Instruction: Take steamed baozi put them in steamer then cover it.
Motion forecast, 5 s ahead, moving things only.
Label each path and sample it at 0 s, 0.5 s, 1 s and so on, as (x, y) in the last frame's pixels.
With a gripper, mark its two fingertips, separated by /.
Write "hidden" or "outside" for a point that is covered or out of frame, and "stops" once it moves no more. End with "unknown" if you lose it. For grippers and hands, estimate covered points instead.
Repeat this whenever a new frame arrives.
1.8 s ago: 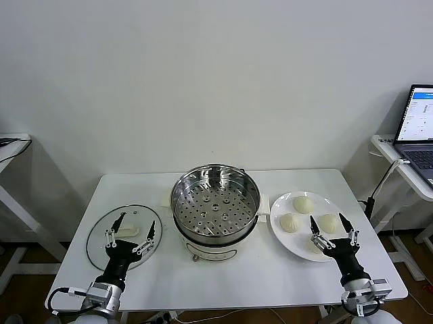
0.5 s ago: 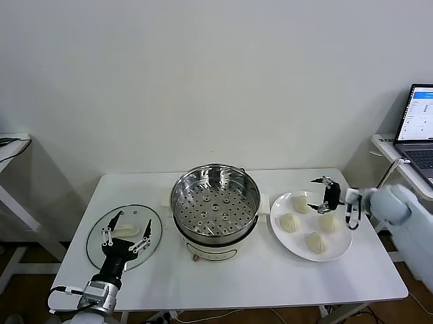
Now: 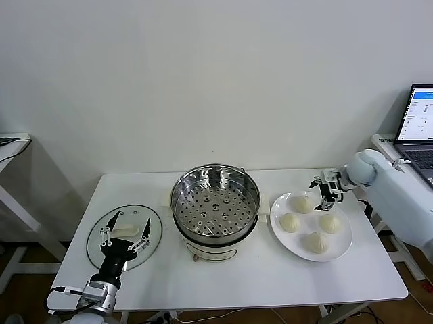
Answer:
white baozi: (303, 205) (303, 205) (303, 205) (303, 205) (305, 193) (290, 171) (266, 166) (244, 174) (222, 181) (214, 186) (214, 187)
robot's left gripper: (118, 212)/(149, 220) (118, 213)/(149, 220) (119, 214)/(149, 222) (119, 215)/(150, 223) (118, 214)/(149, 223) (115, 214)/(147, 223) (111, 214)/(142, 222) (108, 213)/(140, 221) stops
robot's right gripper: (313, 190)/(318, 211) (310, 194)/(315, 214) (307, 196)/(313, 215) (306, 197)/(311, 214) (308, 185)/(315, 201) (286, 156)/(302, 171) (236, 165)/(258, 170) (211, 177)/(233, 179) (210, 180)/(230, 183) (208, 182)/(229, 186) (213, 177)/(236, 184)

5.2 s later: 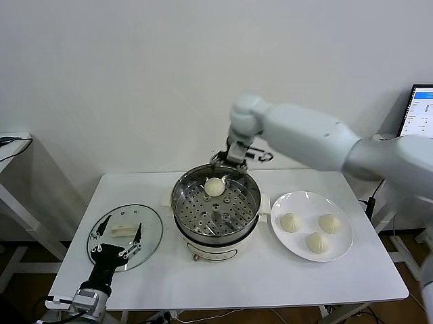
white baozi: (290, 223) (290, 223) (290, 223) (290, 223) (290, 223) (290, 223) (291, 222) (289, 213) (281, 191) (248, 187) (215, 194)
robot's right gripper: (226, 167)/(250, 177) (285, 174)/(304, 194) (302, 199)/(313, 221) (296, 207)/(304, 229) (292, 211)/(299, 232) (291, 214)/(297, 233) (293, 216)/(298, 233) (303, 202)/(308, 219) (287, 178)/(293, 199) (241, 178)/(247, 199) (210, 186)/(215, 205)

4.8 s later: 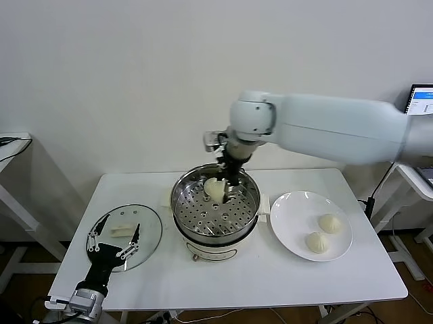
white baozi: (219, 192) (209, 196) (199, 201) (193, 204) stops
white baozi: (317, 242) (317, 242) (317, 242) (317, 242) (317, 242) (317, 242) (317, 242) (317, 242) (317, 242) (314, 216) (286, 178)
robot's right gripper: (219, 184)/(225, 204) (201, 188)/(204, 207) (196, 192)/(200, 213) (223, 177)/(228, 199) (297, 187)/(306, 211) (322, 216)/(332, 240) (319, 226)/(329, 249) (318, 232)/(327, 255) (318, 236)/(324, 251) (317, 210)/(323, 225) (283, 164)/(296, 179)

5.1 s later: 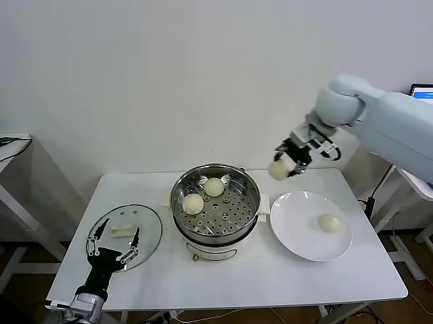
white baozi: (279, 169) (239, 178) (216, 206) (214, 221) (213, 224) stops
robot's right gripper: (272, 163)/(287, 177) (231, 177)/(250, 182) (210, 205)/(230, 206) (209, 220)/(229, 220) (206, 224)/(228, 224) (215, 203)/(243, 208) (287, 182)/(308, 202) (331, 199)/(345, 222) (336, 208)/(345, 230) (330, 214)/(338, 235) (330, 216)/(337, 234)

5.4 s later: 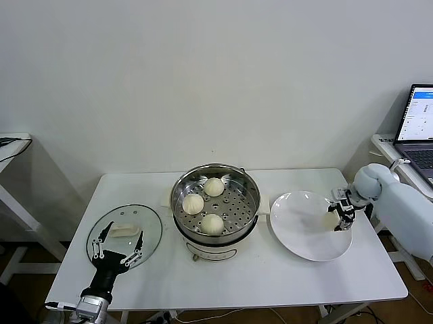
white baozi: (332, 221) (331, 203) (295, 192) (263, 192) (237, 194) (235, 202) (235, 205) stops
robot's left gripper: (111, 223)/(142, 232) (111, 222)/(142, 231) (109, 219)/(140, 229) (106, 218)/(137, 227) (103, 217)/(134, 226) (101, 217)/(132, 226) (102, 217)/(133, 226) (103, 215)/(134, 224) (101, 207)/(134, 215) (103, 204)/(136, 211) (105, 211)/(136, 220)
robot's right gripper: (333, 213)/(340, 232) (329, 195)/(334, 215) (293, 183)/(300, 204) (255, 181)/(262, 201) (238, 187)/(245, 205) (236, 196)/(243, 213) (238, 192)/(247, 212) (254, 171)/(260, 193) (271, 132)/(260, 154) (317, 138)/(291, 147) (335, 196)/(306, 195)

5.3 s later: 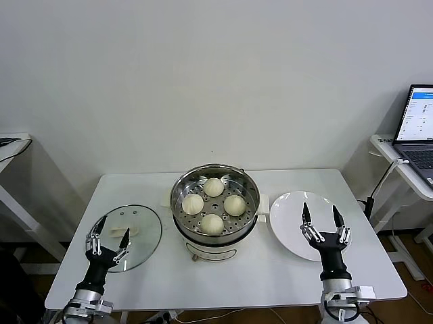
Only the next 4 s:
glass lid with cream handle: (124, 238) (124, 238) (124, 238) (124, 237) (124, 237) (123, 237) (111, 221) (99, 205) (149, 200)
robot's left gripper: (106, 217)/(130, 230) (113, 227)/(124, 242) (114, 221)/(121, 235) (117, 212)/(123, 227) (119, 210)/(124, 223) (124, 215)/(126, 219) (110, 206)/(111, 208) (99, 181)/(100, 183) (149, 171)/(150, 174)
robot's right gripper: (338, 209)/(309, 206) (337, 220)/(308, 215) (336, 224)/(307, 219) (336, 226)/(307, 221) (335, 228)/(306, 222) (333, 228)/(305, 222) (333, 225)/(305, 220) (335, 224)/(307, 218) (338, 225)/(310, 219)

